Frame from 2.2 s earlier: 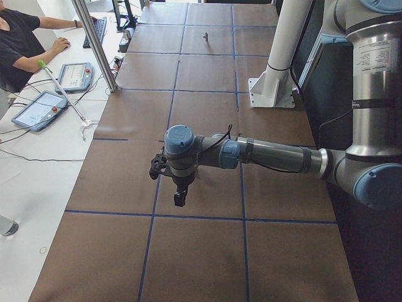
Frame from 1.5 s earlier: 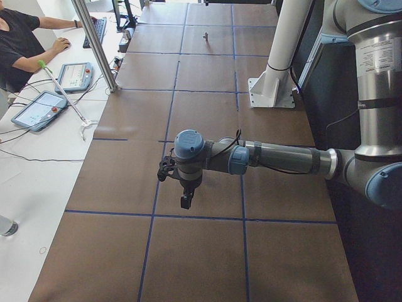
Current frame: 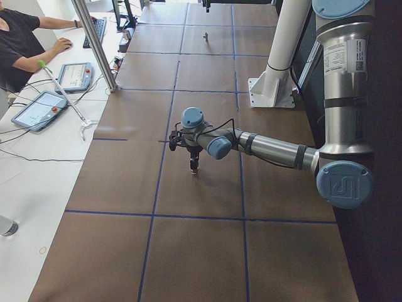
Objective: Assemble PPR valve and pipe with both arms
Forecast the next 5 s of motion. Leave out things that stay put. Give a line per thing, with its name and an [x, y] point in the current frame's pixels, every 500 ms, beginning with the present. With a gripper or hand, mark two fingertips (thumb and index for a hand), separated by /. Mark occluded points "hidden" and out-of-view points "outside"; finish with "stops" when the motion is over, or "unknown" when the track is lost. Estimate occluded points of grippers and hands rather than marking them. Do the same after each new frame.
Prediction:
white and brass PPR valve: [194, 166] [194, 166] [194, 166] [194, 166] [194, 166] [191, 148] [192, 127] [198, 105] [201, 91] [202, 86] [202, 85]
robot's left gripper: [196, 167]/[198, 151] [196, 169]/[198, 153] [196, 169]/[198, 154] [196, 168]/[197, 158] [194, 167]/[195, 161] [193, 157]/[194, 150] [190, 123]/[191, 118] [200, 101]/[200, 96] [203, 90]/[203, 86] [204, 86]/[204, 82] [205, 83]/[205, 79]

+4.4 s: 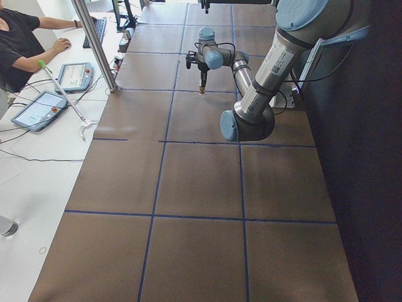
hand on the right: [92, 25]/[97, 21] [92, 25]/[97, 21] [92, 25]/[97, 21] [92, 25]/[97, 21] [92, 25]/[97, 21] [92, 25]/[98, 22] [93, 27]/[99, 24] [94, 29]/[100, 26] [89, 33]/[95, 31] [84, 38]/[89, 35] [83, 38]/[88, 36]
robot's left gripper: [204, 87]/[204, 83] [205, 84]/[205, 80] [204, 82]/[204, 78] [204, 84]/[204, 80] [205, 85]/[204, 81] [205, 86]/[204, 77] [205, 82]/[205, 71] [207, 77]/[206, 65] [199, 81]/[199, 69] [195, 93]/[195, 80] [195, 95]/[195, 83]
robot's right gripper: [207, 13]/[204, 8] [207, 13]/[204, 8] [208, 13]/[204, 8] [208, 13]/[204, 8] [208, 13]/[204, 8] [208, 13]/[204, 9] [208, 13]/[205, 9] [207, 16]/[204, 12] [208, 17]/[206, 13] [210, 19]/[208, 14] [209, 28]/[207, 22]

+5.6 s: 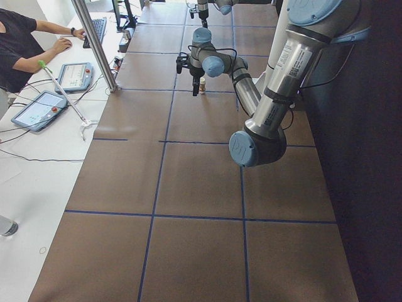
hand on the right: [83, 38]/[88, 36] [83, 38]/[88, 35] [83, 38]/[88, 35] [83, 38]/[88, 36] [77, 37]/[81, 34] [66, 34]/[69, 31] [48, 49]/[52, 47] [50, 52]/[54, 50] [56, 52]/[60, 51] outside outside
robot's left gripper: [195, 96]/[195, 83] [195, 96]/[196, 83] [195, 95]/[196, 82] [196, 94]/[196, 81] [197, 95]/[197, 82] [198, 98]/[198, 85] [200, 103]/[200, 90] [202, 104]/[202, 92] stops
robot's right gripper: [207, 34]/[205, 28] [207, 36]/[206, 31] [207, 36]/[206, 33] [206, 34]/[205, 32] [199, 35]/[199, 33] [198, 49]/[199, 47] [198, 62]/[199, 60] [198, 72]/[200, 69] [200, 74]/[202, 71] stops

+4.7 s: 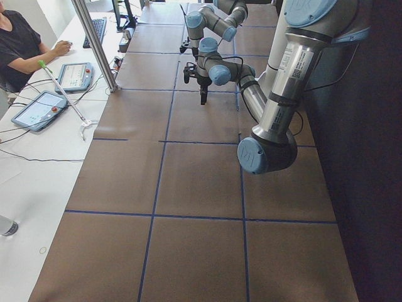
robot's left gripper: [203, 104]/[203, 92] [203, 104]/[203, 91] [203, 104]/[203, 91] [203, 111]/[205, 99] [195, 123]/[199, 111] [185, 146]/[192, 131] [184, 168]/[193, 151] [191, 190]/[199, 171] [195, 196]/[201, 175] [191, 199]/[197, 178] [190, 197]/[196, 176]
robot's right gripper: [201, 74]/[203, 72] [201, 76]/[204, 71] [200, 73]/[205, 66] [204, 47]/[207, 41] [200, 28]/[201, 22] [200, 10]/[199, 5] [202, 2]/outside outside [201, 0]/outside [201, 3]/outside [202, 4]/outside

